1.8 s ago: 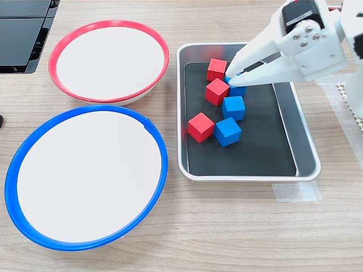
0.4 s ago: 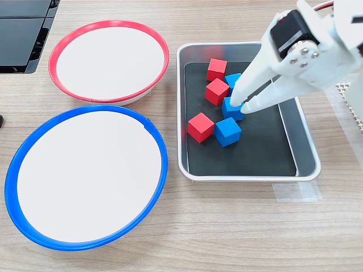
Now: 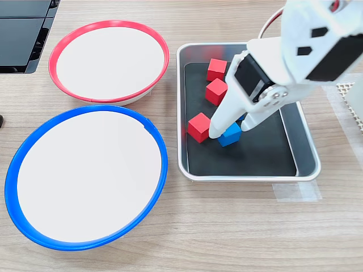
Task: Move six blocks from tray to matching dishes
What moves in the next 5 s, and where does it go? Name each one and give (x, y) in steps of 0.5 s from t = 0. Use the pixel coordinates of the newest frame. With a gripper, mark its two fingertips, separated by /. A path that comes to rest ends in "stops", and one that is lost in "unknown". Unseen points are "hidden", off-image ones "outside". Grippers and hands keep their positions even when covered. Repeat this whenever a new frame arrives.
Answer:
blue cube: (227, 132) (230, 131) (172, 137) (95, 169) (91, 169) (88, 169) stops
blue cube: (233, 108) hidden (233, 108) (233, 108) (233, 108) (233, 108) (233, 108) (233, 108) (232, 108) (226, 106) (171, 133)
red cube: (201, 128) (201, 128) (201, 128) (201, 128) (196, 110) (191, 92) (166, 79) (110, 73) stops
gripper: (235, 132)/(218, 135) (234, 128)/(224, 133) (191, 136)/(189, 136) (119, 162)/(90, 169) (232, 105)/(220, 111) (209, 120)/(200, 127) (138, 49)/(137, 49) (152, 44)/(147, 44) (252, 95)/(233, 98) (235, 109)/(231, 110) (160, 125)/(159, 125)

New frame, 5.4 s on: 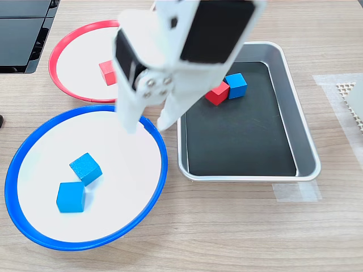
blue cube: (71, 197) (79, 192) (79, 192) (79, 192) (79, 192) (75, 190) (69, 189) stops
blue cube: (236, 86) (236, 86) (236, 86) (238, 85) (210, 83) (145, 126) (112, 184) (105, 178) stops
red cube: (217, 92) (217, 92) (216, 91) (213, 89) (210, 87) (210, 87) (210, 87) (210, 87) (214, 90) (173, 50) (125, 58)
gripper: (152, 136)/(136, 139) (244, 67)/(237, 69) (248, 74)/(233, 83) (241, 82)/(229, 91) (244, 83)/(243, 84) (95, 127)/(91, 127) (159, 88)/(153, 87) (220, 72)/(204, 70) (230, 96)/(219, 95) (202, 51)/(201, 51) (141, 54)/(119, 46)

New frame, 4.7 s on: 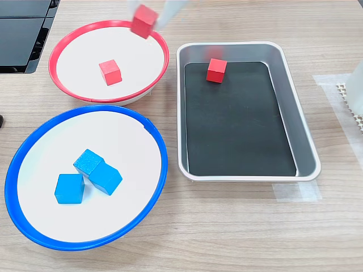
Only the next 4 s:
red cube: (144, 22) (112, 82) (112, 82) (112, 82) (106, 82) (100, 82) stops
red cube: (217, 70) (217, 70) (218, 68) (219, 66) (178, 64) (126, 62) stops
gripper: (151, 33)/(149, 32) (168, 48)/(162, 46) (240, 65)/(220, 67) (228, 77)/(226, 77) (146, 37)/(139, 35) (139, 30)/(138, 30) (204, 71)/(204, 71) (217, 80)/(217, 80) (218, 81)/(218, 81)

